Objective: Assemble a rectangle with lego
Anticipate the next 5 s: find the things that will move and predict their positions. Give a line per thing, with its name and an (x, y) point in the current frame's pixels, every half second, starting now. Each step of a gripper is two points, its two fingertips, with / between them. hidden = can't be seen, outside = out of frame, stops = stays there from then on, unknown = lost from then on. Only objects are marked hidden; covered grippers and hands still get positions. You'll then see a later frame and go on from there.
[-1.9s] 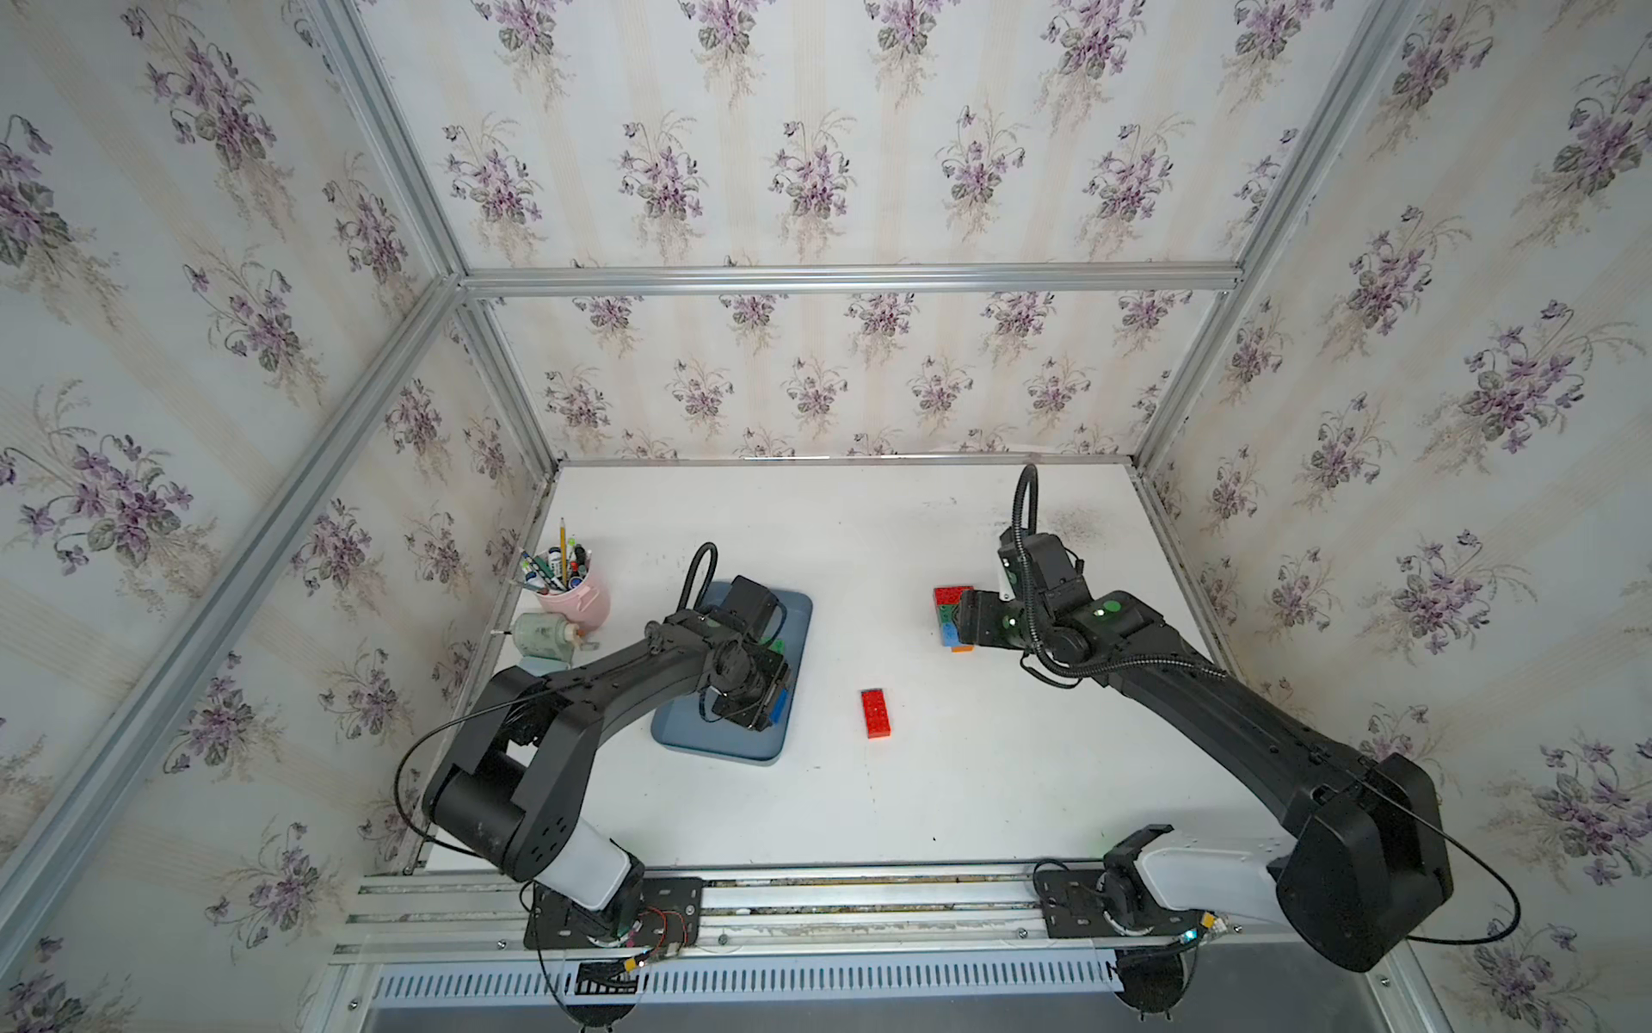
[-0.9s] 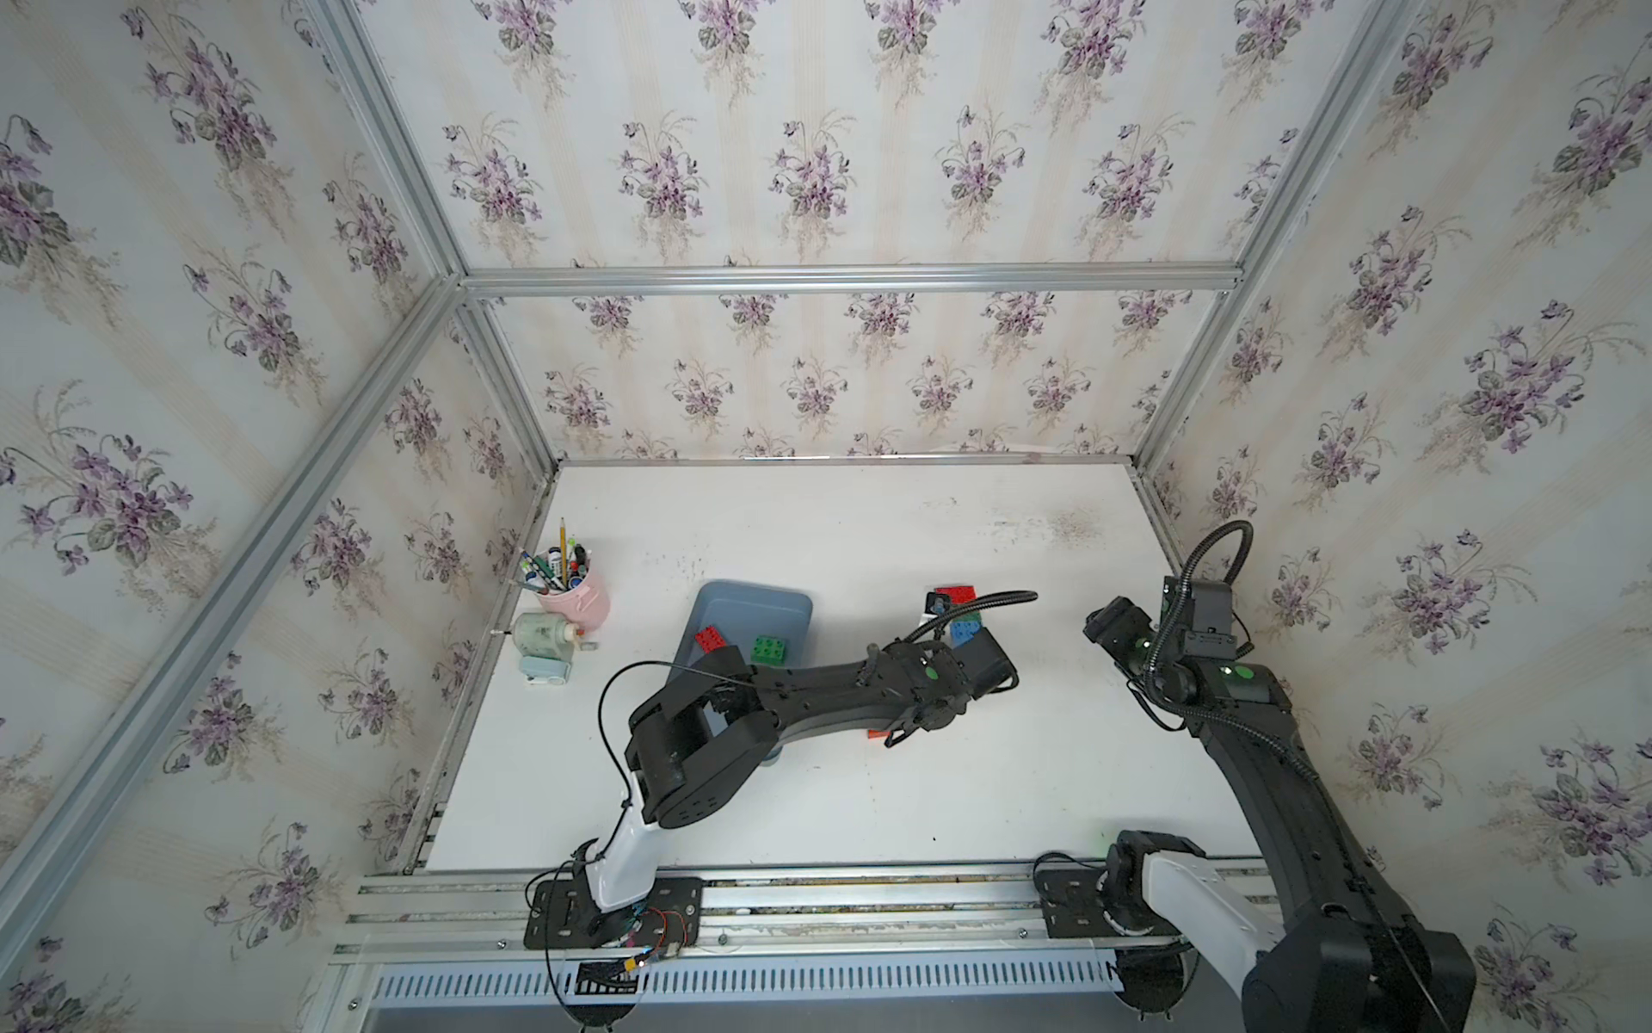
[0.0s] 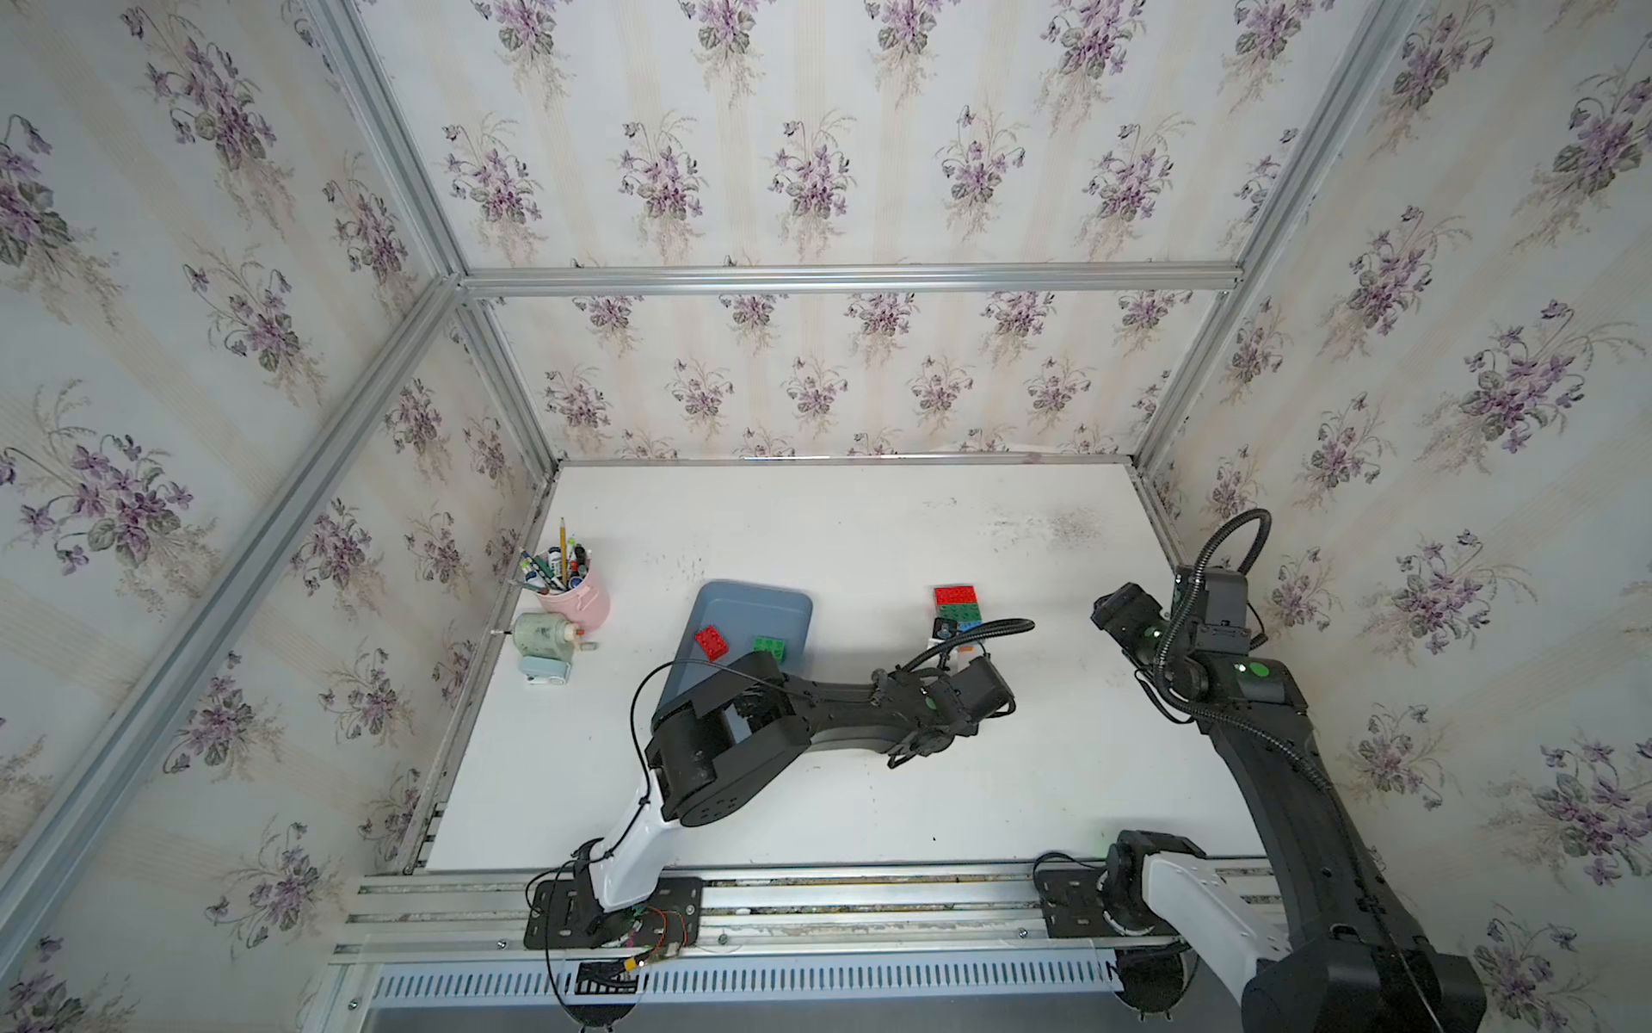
robot's left gripper: (914, 685)/(964, 695) (873, 588)/(946, 605) (686, 603)/(754, 587) (693, 666)/(756, 654) stops
robot's right gripper: (1100, 602)/(1138, 644) (1087, 603)/(1125, 637) (956, 647)/(1006, 657) (910, 683)/(960, 686) (918, 690)/(966, 693) (923, 684)/(950, 687) (887, 666)/(915, 663) (859, 689)/(886, 682) stops

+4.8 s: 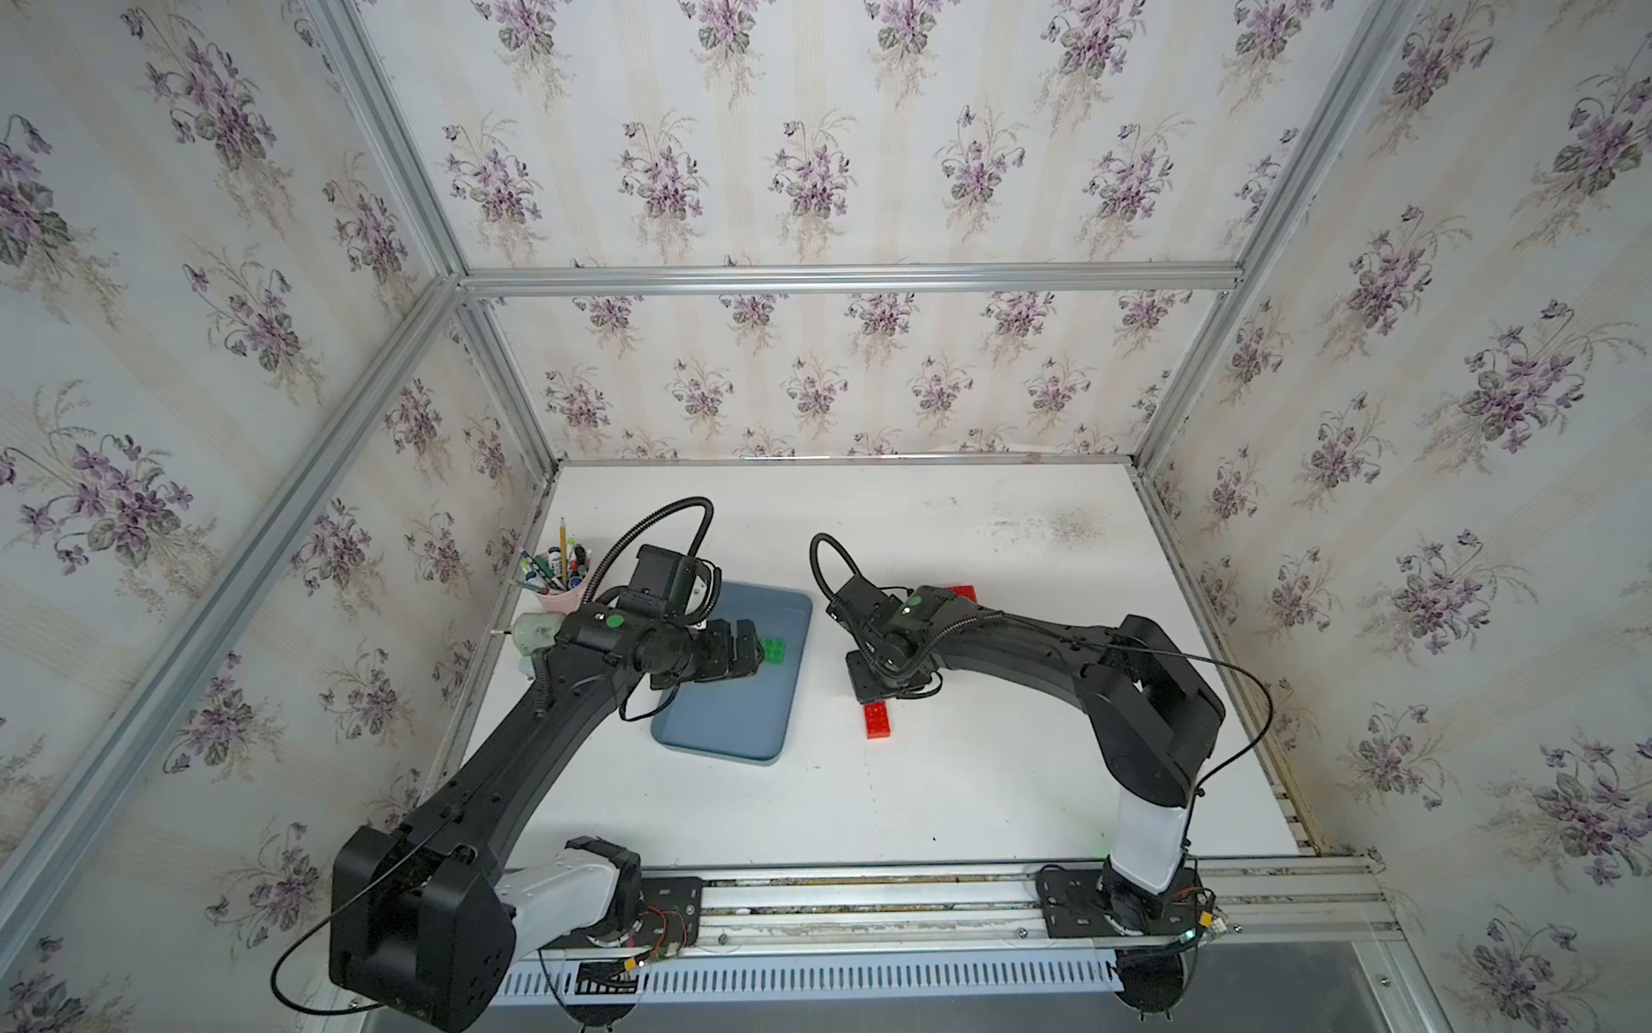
robot's left gripper: (700, 666)/(763, 656) (700, 666)/(763, 656) (700, 666)/(763, 655) (701, 666)/(764, 655) (701, 666)/(764, 655) (701, 666)/(764, 655) (701, 666)/(764, 657) (716, 657)/(772, 658) (748, 639)/(788, 643) stops
robot's right gripper: (862, 692)/(889, 685) (864, 690)/(892, 686) (865, 688)/(893, 686) (871, 687)/(900, 683) (872, 688)/(900, 684) (872, 688)/(900, 685) (860, 684)/(913, 679) (901, 649)/(955, 649) (939, 653)/(991, 657) (941, 647)/(993, 651) (943, 639)/(995, 644)

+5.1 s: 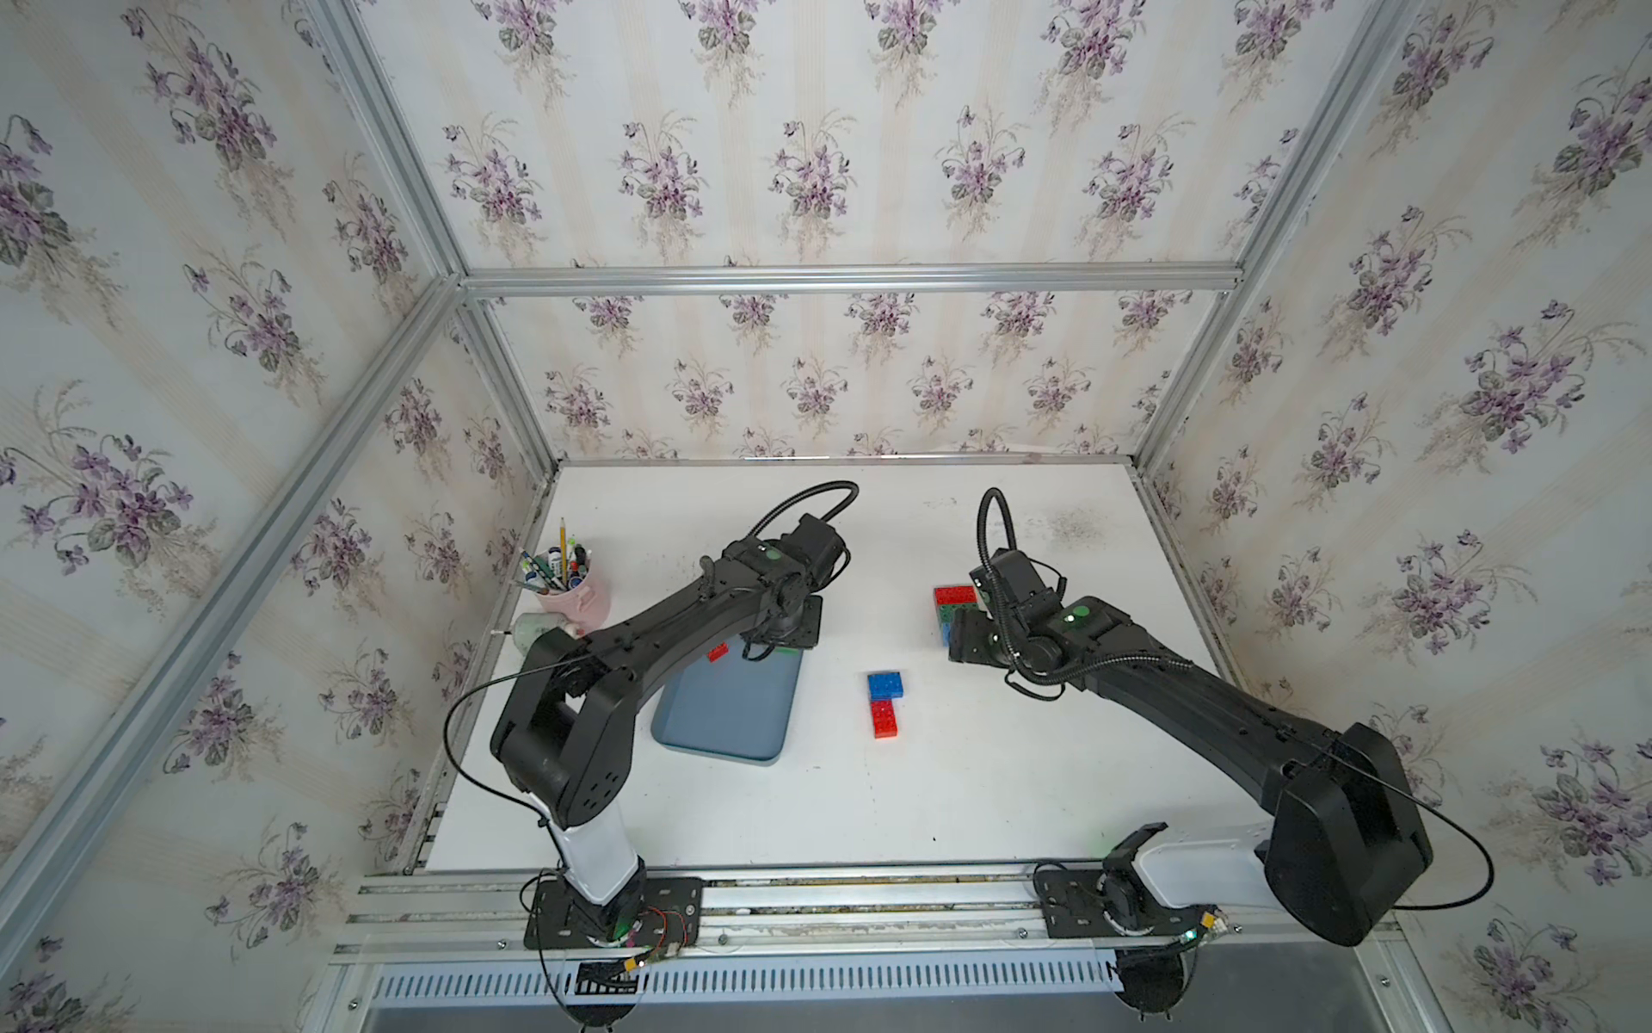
robot's left gripper: (768, 632)/(799, 635) (943, 691)/(975, 702) (957, 724)/(990, 738) (900, 624)/(971, 656) (712, 638)/(779, 642) stops
robot's right gripper: (951, 637)/(1003, 643) (1092, 629)/(1137, 667) (1113, 630)/(1157, 671) (1069, 649)/(1113, 680) (960, 722)/(1011, 735) (943, 735)/(986, 746) (947, 731)/(979, 739) (911, 697)/(940, 699) (883, 721)/(912, 717) (878, 716)/(907, 712) (874, 711)/(902, 708)

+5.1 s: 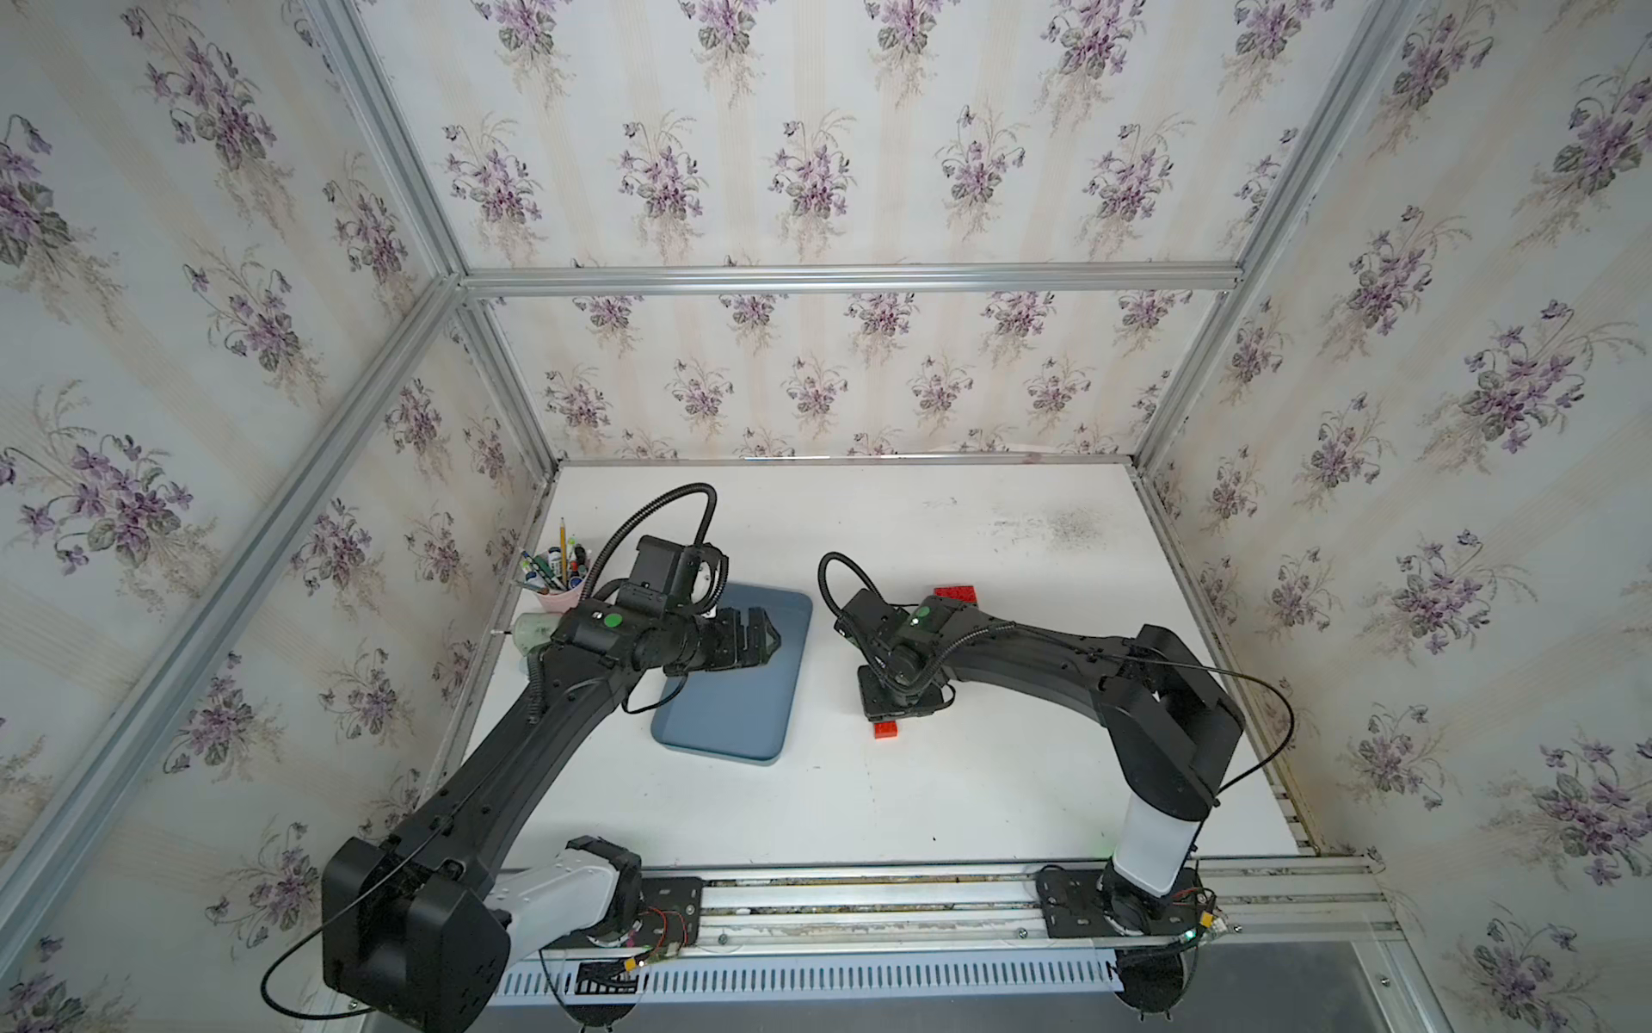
robot's right gripper: (874, 711)/(902, 707) (878, 707)/(907, 703) (878, 708)/(907, 704) (881, 711)/(909, 707) (882, 713)/(910, 708) (885, 712)/(913, 706) (888, 711)/(916, 705) (890, 710)/(929, 702) (886, 706)/(939, 694) (924, 623)/(974, 626) (927, 635)/(973, 636)

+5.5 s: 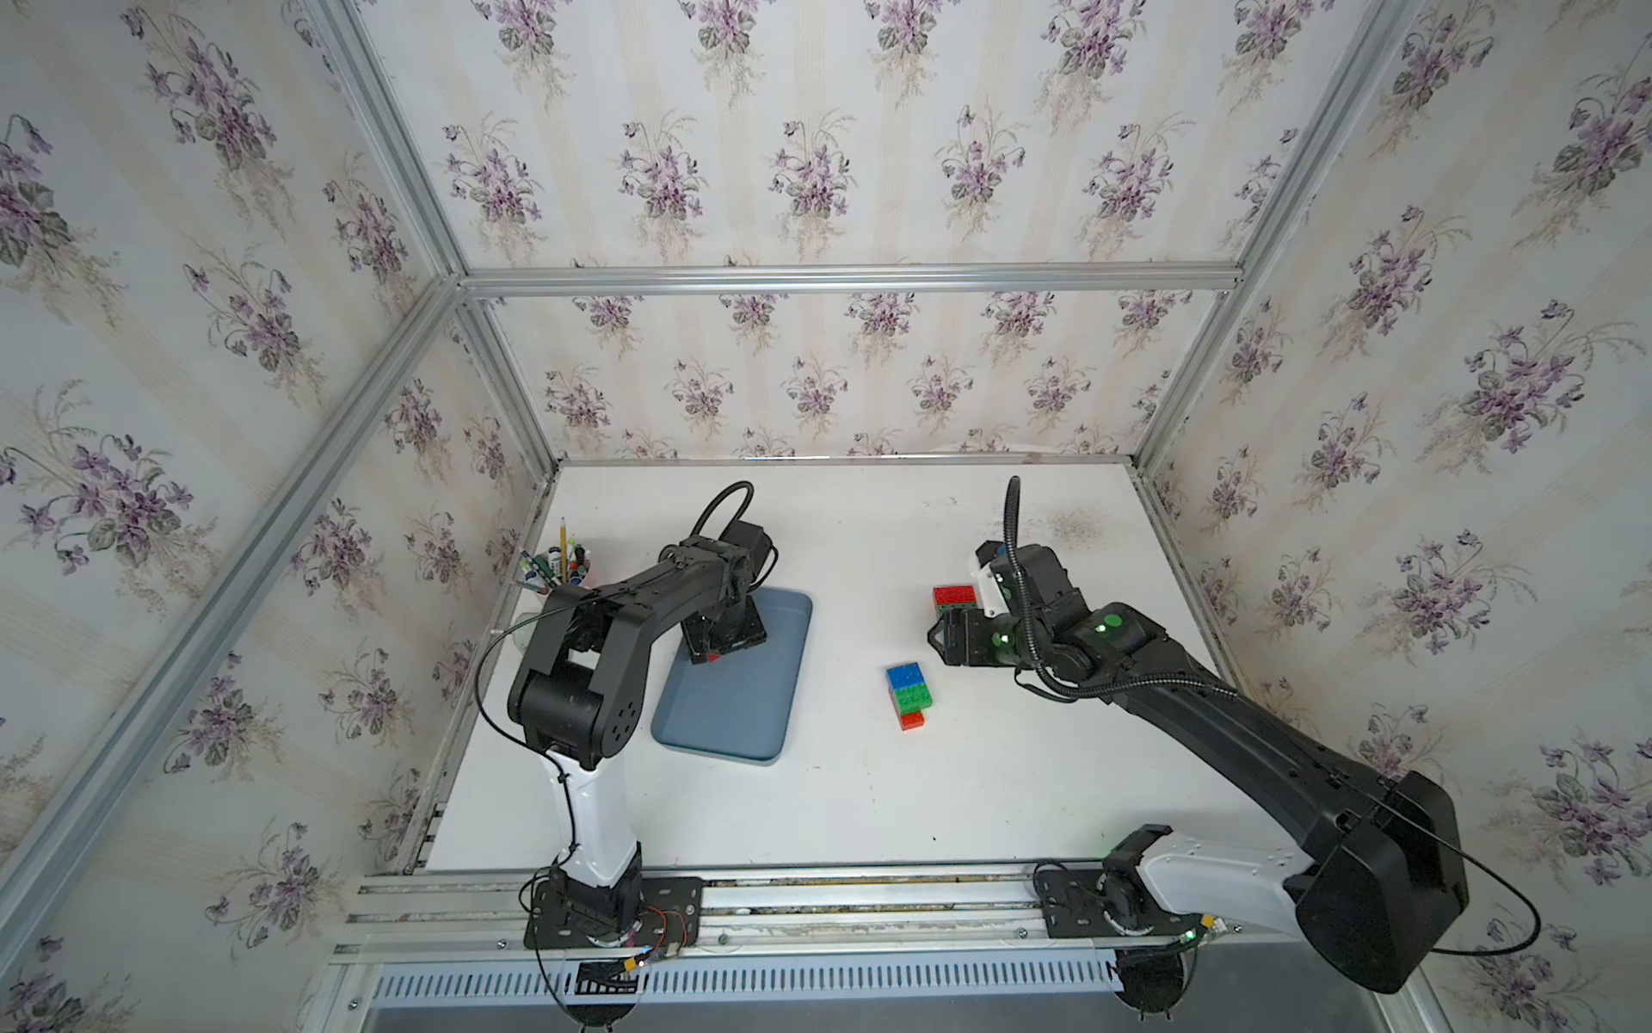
small red lego brick: (710, 643) hidden hidden hidden hidden (865, 620) (865, 620) hidden hidden hidden hidden
robot's left gripper: (705, 659)/(744, 646) (713, 646)/(730, 641) (805, 620)/(822, 631) (855, 625)/(868, 638) (814, 569)/(869, 601) (710, 618)/(773, 612) (727, 633)/(787, 625) (729, 631)/(789, 623) (729, 634)/(789, 624) (726, 623)/(787, 614) (731, 616)/(793, 612)
robot's right gripper: (930, 637)/(976, 638) (928, 638)/(975, 639) (1001, 613)/(1048, 633) (1020, 613)/(1066, 637) (966, 595)/(1013, 604) (865, 636)/(902, 620) (852, 639)/(883, 613) (854, 639)/(881, 615) (854, 629)/(876, 611) (859, 610)/(882, 597) (932, 675)/(960, 669)

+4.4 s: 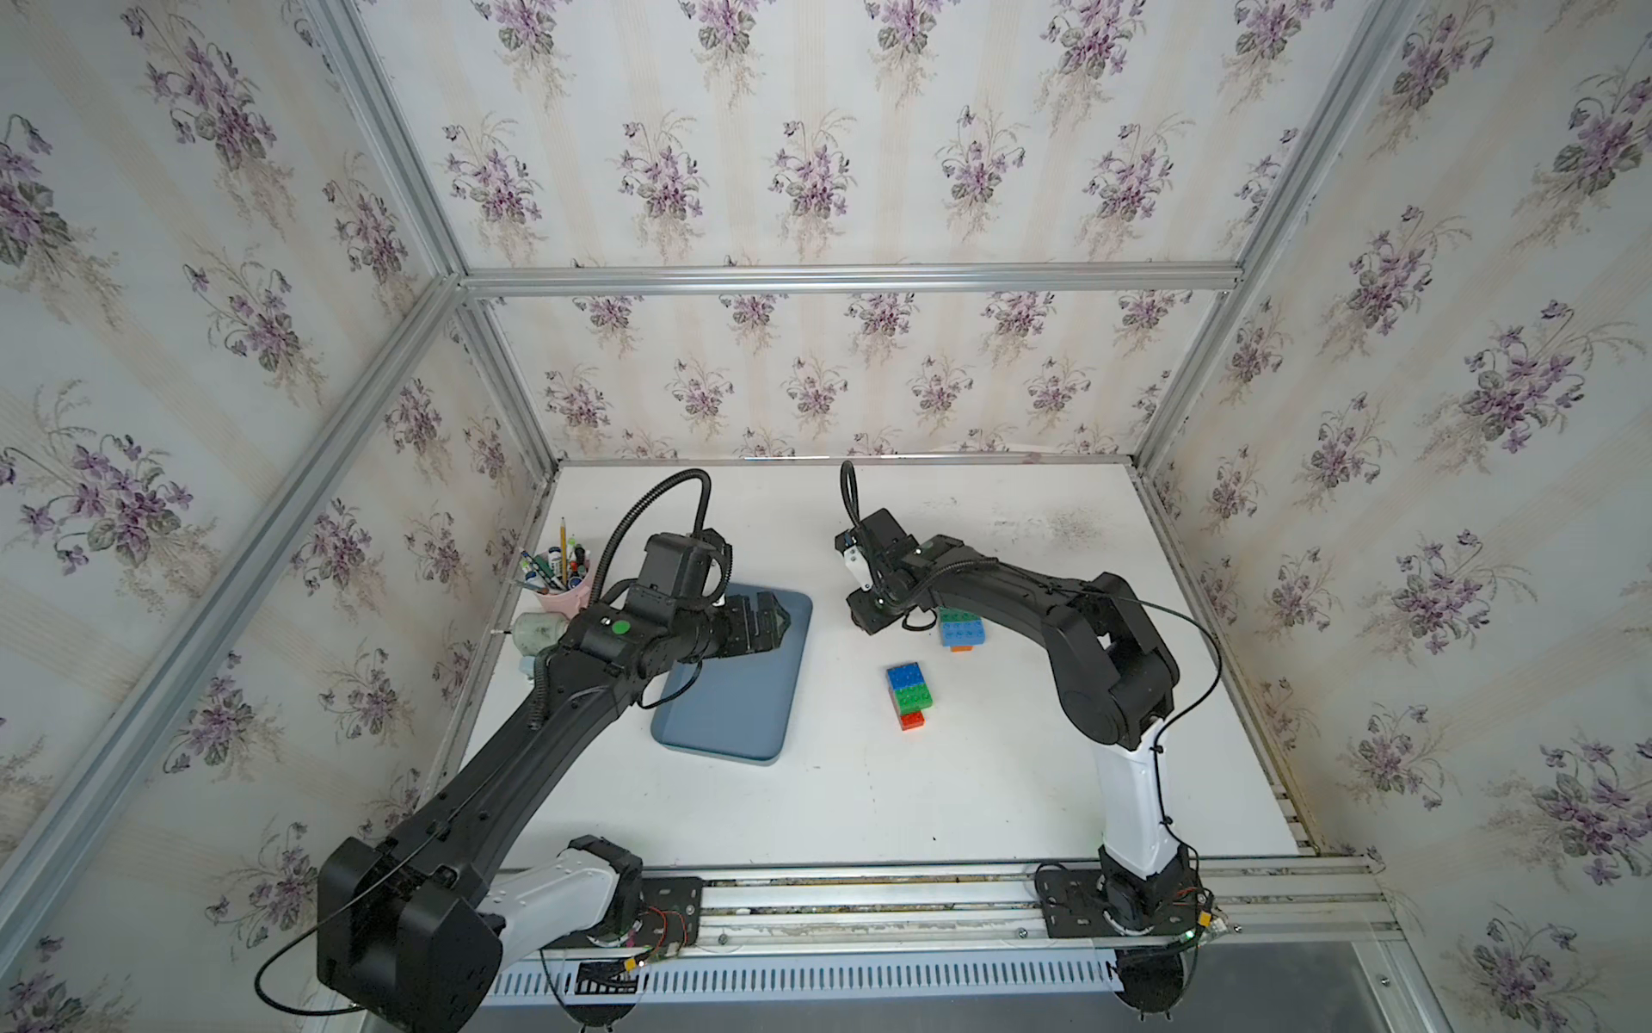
robot's left gripper: (727, 630)/(788, 620) (728, 610)/(791, 606) (735, 624)/(796, 621) (734, 626)/(795, 623) (734, 627)/(795, 624) (735, 627)/(795, 624) (734, 627)/(795, 624) (734, 626)/(794, 623) (733, 626)/(793, 623) (719, 616)/(783, 613) (589, 585)/(664, 572)
robot's right gripper: (857, 618)/(878, 605) (916, 646)/(943, 638) (926, 737)/(955, 735) (910, 724)/(939, 723) (908, 718)/(937, 715) (904, 716)/(933, 713) (899, 715)/(928, 712) (898, 715)/(926, 711) (893, 714)/(928, 708) (869, 683)/(933, 666) (1047, 568)/(1111, 593)

